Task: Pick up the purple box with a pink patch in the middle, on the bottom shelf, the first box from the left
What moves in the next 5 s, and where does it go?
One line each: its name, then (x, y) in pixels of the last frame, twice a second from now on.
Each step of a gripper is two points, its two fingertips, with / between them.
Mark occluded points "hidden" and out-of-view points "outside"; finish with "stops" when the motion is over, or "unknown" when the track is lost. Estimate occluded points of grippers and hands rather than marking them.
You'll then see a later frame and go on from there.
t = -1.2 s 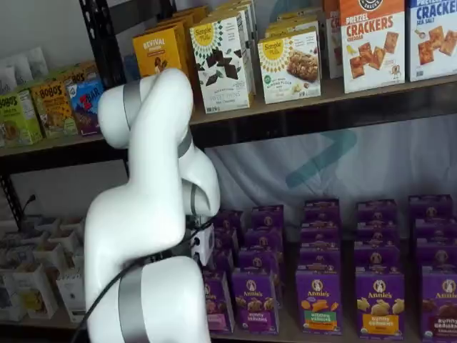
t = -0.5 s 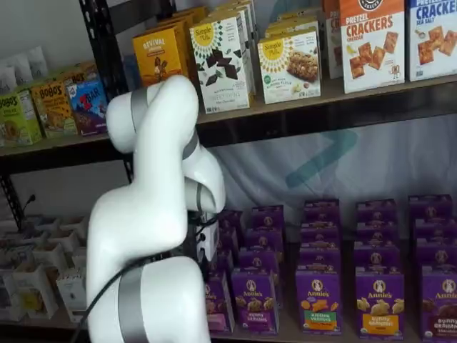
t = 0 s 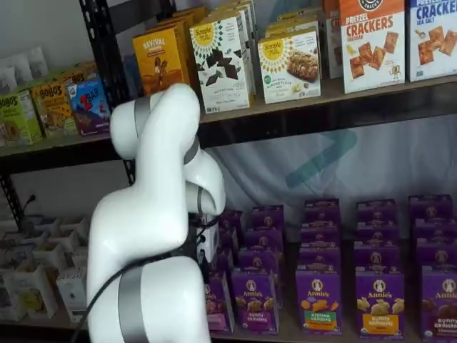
gripper: (205, 281)/(213, 261) (206, 284)/(214, 264) (207, 291)/(215, 271) (208, 297)/(216, 277) (209, 299)/(216, 278) (209, 298)/(215, 281) (210, 297)/(215, 284) (211, 296)/(215, 287) (212, 295)/(214, 288) (209, 293)/(212, 286) (203, 293)/(206, 285)

